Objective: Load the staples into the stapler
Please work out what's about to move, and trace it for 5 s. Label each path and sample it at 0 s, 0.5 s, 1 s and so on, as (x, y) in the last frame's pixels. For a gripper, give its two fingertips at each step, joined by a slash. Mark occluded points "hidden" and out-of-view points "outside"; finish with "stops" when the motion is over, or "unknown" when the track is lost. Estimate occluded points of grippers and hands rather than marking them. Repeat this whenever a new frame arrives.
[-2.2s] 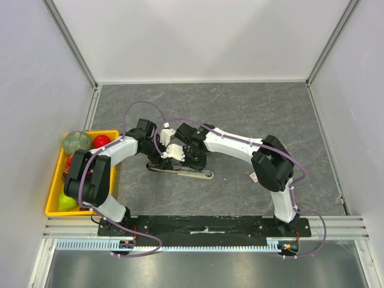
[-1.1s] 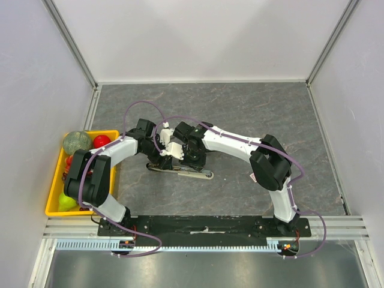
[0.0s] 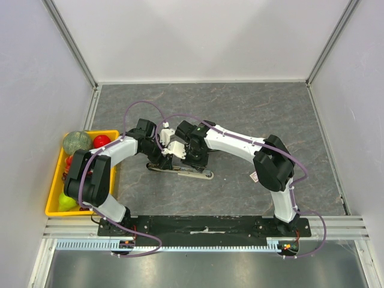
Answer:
robot's left gripper: (162, 159)/(171, 168) (162, 159)/(171, 168) (162, 159)/(171, 168) (162, 159)/(171, 168) (162, 159)/(171, 168) (162, 159)/(171, 168) (162, 159)/(171, 168) (162, 159)/(171, 168) (162, 159)/(171, 168) (152, 153)/(161, 164) (153, 157)/(157, 172)
robot's right gripper: (201, 171)/(201, 170) (200, 171)/(201, 170) (200, 171)/(201, 169) (199, 170)/(200, 169) (199, 170)/(199, 169) (199, 170)/(199, 169) (199, 170)/(199, 169) (198, 172)/(199, 167) (208, 171)/(208, 165) (211, 177)/(211, 170) (207, 177)/(207, 172)

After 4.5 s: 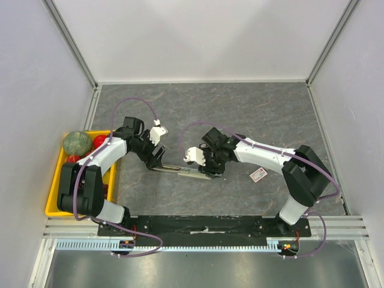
beige and black stapler: (182, 172) (182, 172) (182, 172) (183, 170) (186, 168) (188, 167) (189, 166) (189, 167) (190, 167) (192, 168) (193, 168)
robot's left gripper: (152, 153)/(161, 164) (153, 158)/(157, 172) (154, 165)/(155, 174) (153, 169)/(153, 171) (163, 159)/(163, 163) (179, 143)/(181, 153) (171, 132)/(175, 149) (172, 148)/(172, 165) (177, 154)/(177, 158) (179, 154)/(179, 159) (184, 157)/(184, 161)
robot's right gripper: (211, 177)/(211, 170) (207, 177)/(207, 173) (206, 176)/(206, 174) (206, 172)/(206, 169) (208, 171)/(208, 169) (206, 172)/(206, 170) (205, 172)/(206, 170) (205, 172)/(205, 170) (205, 172)/(205, 169) (206, 172)/(207, 169) (209, 175)/(209, 169)

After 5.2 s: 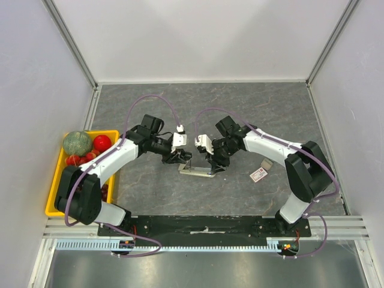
robot's left gripper: (187, 157)/(186, 162) (196, 162)/(196, 166) (204, 172)/(203, 177) (207, 174)/(207, 179) (207, 174)/(207, 179) (206, 174)/(206, 179) (207, 171)/(207, 176) (206, 166)/(206, 170) (206, 169)/(205, 174) (205, 167)/(205, 173) (203, 168)/(203, 181)
robot's right gripper: (211, 173)/(211, 167) (223, 161)/(224, 155) (233, 149)/(235, 143) (236, 147)/(238, 140) (240, 143)/(243, 136) (241, 142)/(244, 135) (240, 138)/(244, 131) stops

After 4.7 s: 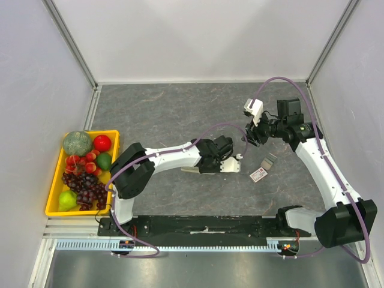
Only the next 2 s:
robot's left gripper: (206, 166)/(206, 171) (201, 167)/(201, 181) (194, 142)/(198, 162) (142, 124)/(158, 138) (118, 126)/(140, 134)
robot's right gripper: (242, 138)/(246, 130) (241, 140)/(246, 131) (243, 140)/(249, 128) (267, 137)/(286, 124) (296, 124)/(323, 123)

